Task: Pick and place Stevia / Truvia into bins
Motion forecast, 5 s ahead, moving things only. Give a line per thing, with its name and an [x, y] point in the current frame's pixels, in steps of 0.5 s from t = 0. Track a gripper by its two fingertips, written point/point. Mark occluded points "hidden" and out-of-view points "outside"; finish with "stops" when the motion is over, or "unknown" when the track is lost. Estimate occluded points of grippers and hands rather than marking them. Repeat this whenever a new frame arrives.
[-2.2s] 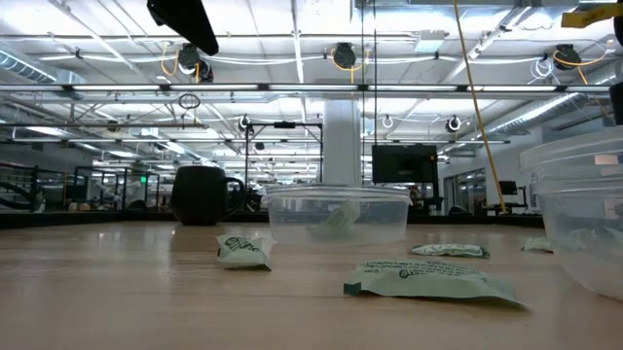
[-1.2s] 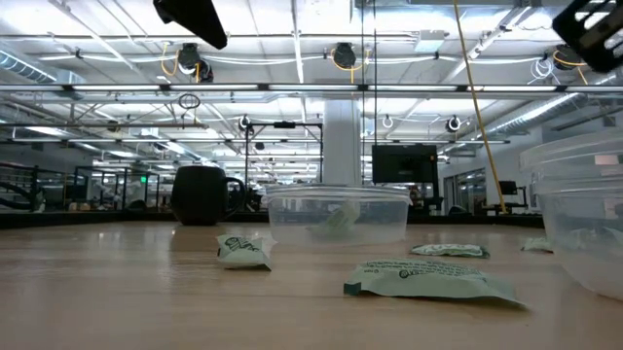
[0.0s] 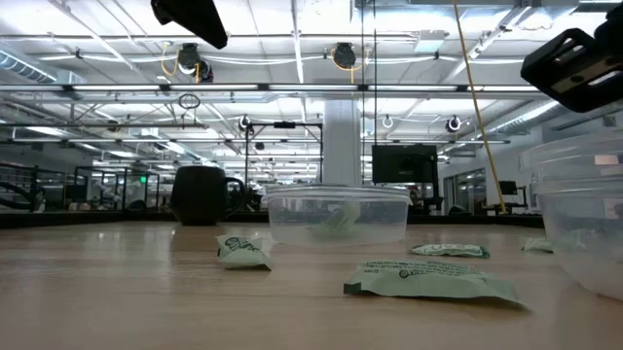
green sweetener packet: [245, 252] [245, 252] [245, 252] [245, 252] [247, 252] [256, 251] [278, 145] [300, 81] [317, 173] [324, 207] [329, 233]
robot's left gripper: [227, 46]/[228, 43] [223, 46]/[224, 41] [208, 88]/[202, 82] [230, 203]/[222, 205] [241, 205]/[215, 211] [270, 252]/[244, 267] [268, 252]/[264, 254] [317, 53]/[317, 51] [327, 181]/[327, 181] [347, 169]/[348, 168] [336, 62]/[337, 50]
robot's right gripper: outside outside [567, 26]/[540, 38] [548, 18]/[529, 32] outside/[526, 12] outside outside outside outside [542, 5]/[522, 14] [564, 128]/[543, 130]

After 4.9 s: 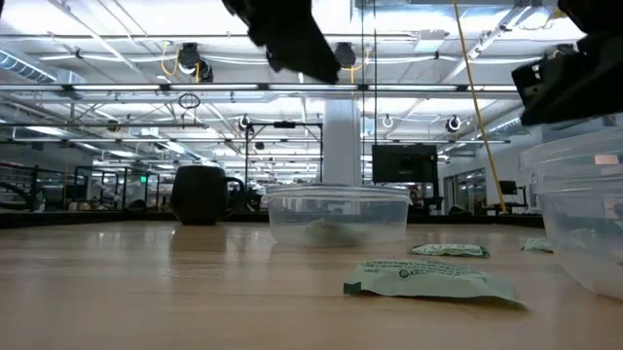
green sweetener packet: [555, 243] [555, 243] [554, 243] [553, 243] [551, 242] [549, 241] [544, 240] [539, 219] [557, 97] hidden hidden
robot's left gripper: [340, 83]/[341, 74] [328, 48]/[330, 34] stops
robot's right gripper: [550, 114]/[531, 117] [604, 206]/[579, 202] [605, 249]/[580, 241] [586, 239]/[563, 231] [576, 229]/[562, 224] [575, 236]/[544, 224] [558, 250]/[533, 238] [544, 238]/[543, 238] [565, 109]/[565, 109] outside outside

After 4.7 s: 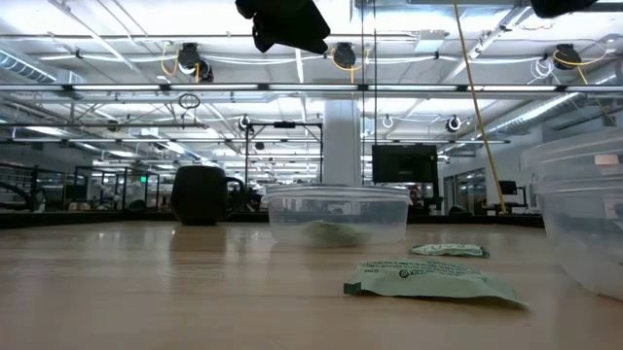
green sweetener packet: [433, 282] [433, 282] [433, 282] [433, 282] [433, 282] [433, 282] [433, 282] [433, 281] [433, 279] [405, 234] [378, 210]
clear plastic tub: [590, 210] [602, 209] stops
robot's left gripper: [328, 49]/[330, 34] [327, 49]/[330, 34] [327, 50]/[330, 35] [322, 25]/outside outside [395, 158]/[396, 115] [394, 209]/[390, 198] [407, 288]/[407, 297] [378, 316]/[369, 330] [374, 313]/[374, 314] [345, 78]/[345, 77]
robot's right gripper: outside outside outside outside [525, 49]/[503, 54] outside outside outside outside stops

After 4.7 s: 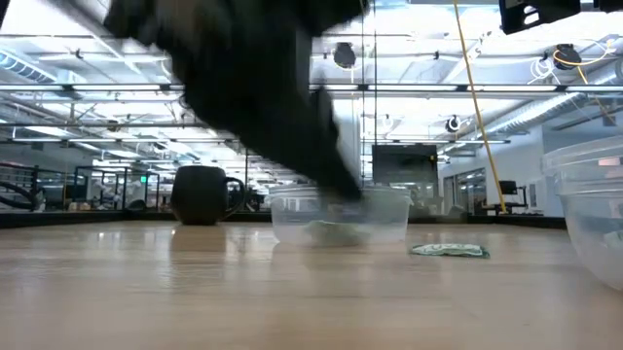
green sweetener packet: [386, 203] [373, 214] [361, 225] [358, 229] stops
green sweetener packet: [450, 251] [450, 251] [450, 251] [450, 251] [450, 251] [450, 251] [450, 251] [446, 250] [437, 247] [445, 192] hidden
robot's left gripper: [371, 208]/[369, 205] [327, 148]/[326, 147] [343, 182]/[343, 181] [351, 170]/[353, 168] [333, 33]/[335, 22] [308, 25]/[308, 13] [305, 29]/[305, 18] stops
robot's right gripper: outside outside outside outside [453, 87]/[444, 95] [458, 102]/[439, 127] [448, 198]/[434, 204] [458, 264]/[442, 258] [460, 264]/[448, 259] [449, 197]/[445, 198] outside

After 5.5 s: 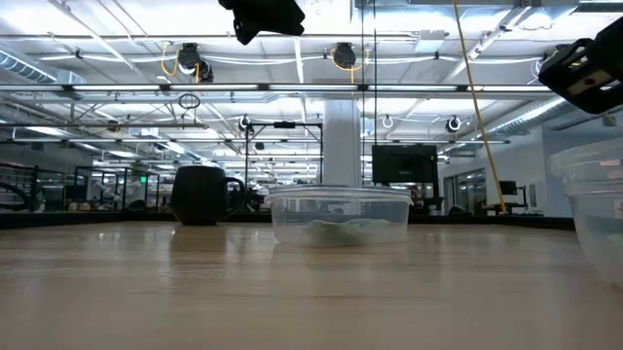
robot's left gripper: [304, 30]/[305, 19] [303, 32]/[304, 19] outside outside outside [136, 8]/outside [154, 51]/[145, 38] [153, 93]/[146, 83] stops
robot's right gripper: outside outside outside outside outside [564, 2]/[534, 24] [563, 11]/[532, 34] [563, 19]/[532, 41] stops

